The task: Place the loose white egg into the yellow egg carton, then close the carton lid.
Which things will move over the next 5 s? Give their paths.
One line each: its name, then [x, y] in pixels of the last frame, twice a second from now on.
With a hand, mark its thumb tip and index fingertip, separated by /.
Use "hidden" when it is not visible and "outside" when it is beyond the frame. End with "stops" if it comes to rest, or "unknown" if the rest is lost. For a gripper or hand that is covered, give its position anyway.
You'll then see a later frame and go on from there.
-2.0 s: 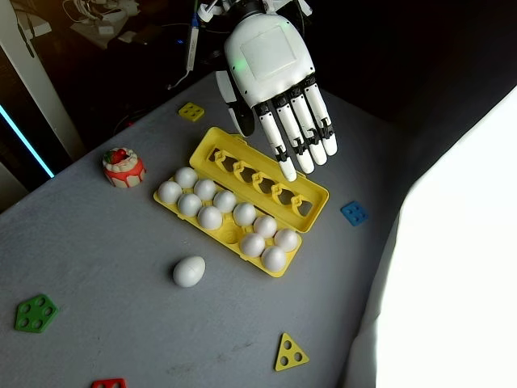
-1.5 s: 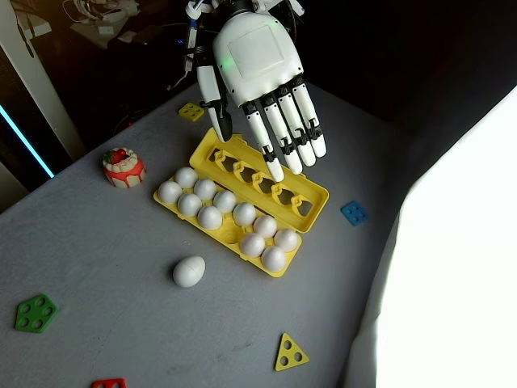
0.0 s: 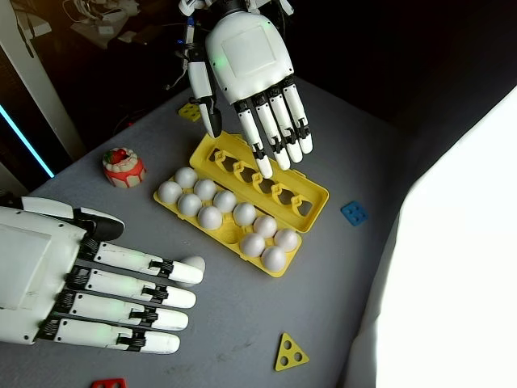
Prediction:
left robot hand: [123, 228]/[202, 276] [148, 237]/[222, 276] [165, 248]/[233, 278] [176, 250]/[236, 274] [182, 248]/[236, 271] [182, 251]/[235, 276] [183, 254]/[234, 279] [183, 255]/[233, 280] [181, 257]/[230, 281] [179, 258]/[227, 281] [177, 259]/[224, 281]
right robot hand: [215, 137]/[267, 177] [217, 135]/[269, 175] [219, 133]/[272, 171] [215, 132]/[272, 171] [211, 133]/[269, 171] [212, 135]/[270, 169] [210, 134]/[268, 166] stops

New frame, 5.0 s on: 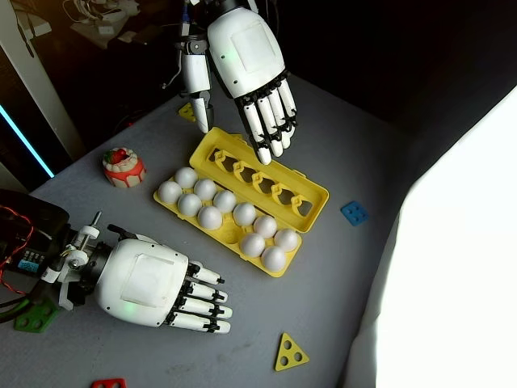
white egg: hidden [208, 244] [230, 229] [242, 216] [244, 211] [244, 212] hidden hidden [231, 230] stops
left robot hand: [177, 259]/[224, 281] [201, 232]/[241, 254] [223, 216]/[263, 240] [236, 202]/[275, 226] [238, 197]/[277, 221] [239, 196]/[279, 221] [239, 188]/[285, 221] [234, 176]/[293, 231] [202, 201]/[268, 263] [123, 202]/[192, 270] [43, 203]/[115, 277]
right robot hand: [206, 133]/[266, 163] [207, 132]/[265, 163] [216, 132]/[275, 162] [221, 133]/[279, 161] [221, 133]/[280, 161] [222, 132]/[281, 161] [222, 132]/[281, 161] [224, 132]/[283, 161] [235, 137]/[287, 162] [252, 139]/[289, 158] [269, 142]/[290, 154]

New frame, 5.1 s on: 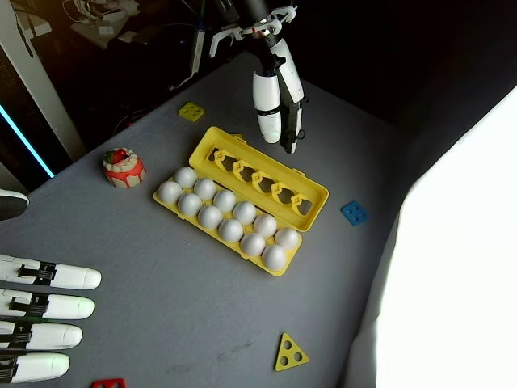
yellow egg carton lid: [259, 179] [259, 179] [259, 179] [259, 179] [259, 178] [256, 177] [232, 204] [229, 216] [228, 217] [228, 215] [229, 213]
left robot hand: [27, 203]/[100, 279] [27, 202]/[99, 276] [26, 202]/[98, 273] [25, 201]/[98, 270] [26, 201]/[98, 269] [25, 201]/[98, 270] [26, 200]/[99, 267] stops
right robot hand: [272, 142]/[291, 154] [268, 149]/[286, 158] [264, 156]/[280, 162] [261, 162]/[276, 165] [261, 161]/[274, 164] [263, 159]/[278, 166] [175, 157]/[210, 186] [131, 163]/[171, 192] [126, 166]/[167, 195] [127, 162]/[174, 197] [135, 148]/[195, 190]

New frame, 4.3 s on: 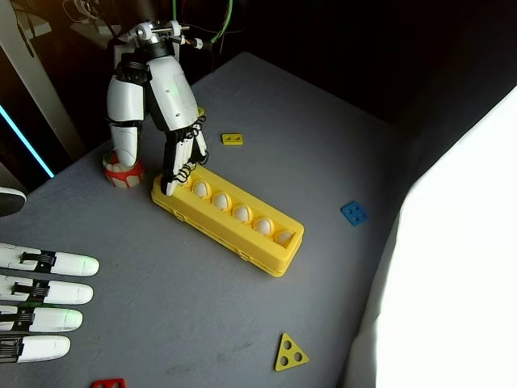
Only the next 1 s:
right robot hand: [128, 166]/[168, 196] [125, 157]/[184, 198] [149, 135]/[211, 178]

